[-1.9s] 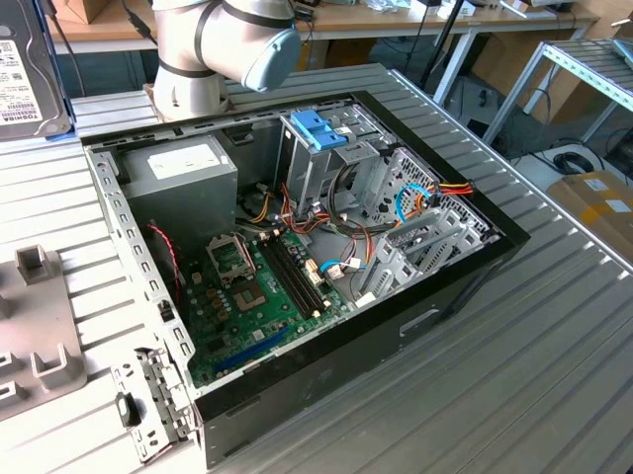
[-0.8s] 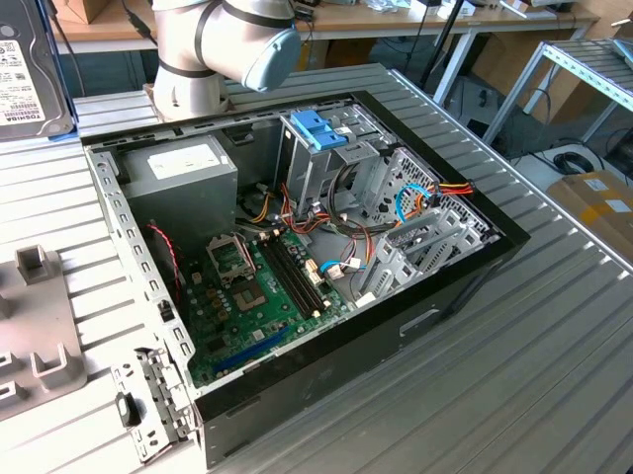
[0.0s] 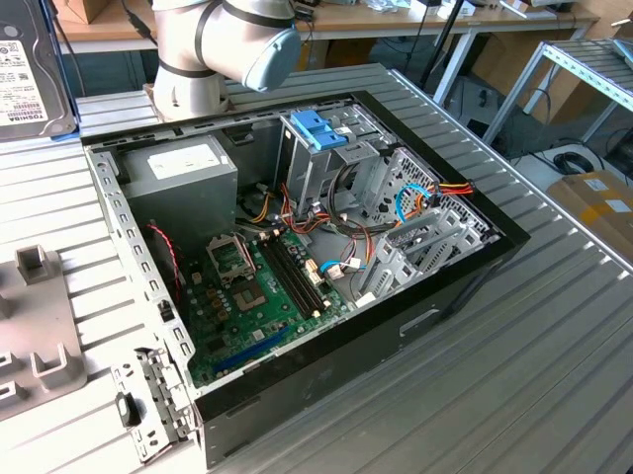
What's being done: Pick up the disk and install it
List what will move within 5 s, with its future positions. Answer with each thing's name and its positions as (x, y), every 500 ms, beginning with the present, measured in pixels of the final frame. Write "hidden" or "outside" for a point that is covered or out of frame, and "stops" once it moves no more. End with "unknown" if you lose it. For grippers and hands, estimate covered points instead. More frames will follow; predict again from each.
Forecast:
hard disk in blue caddy: (9, 60) (11, 61) (12, 61) (14, 61) (16, 61) (19, 62) (21, 62) (24, 62) (26, 62) stops

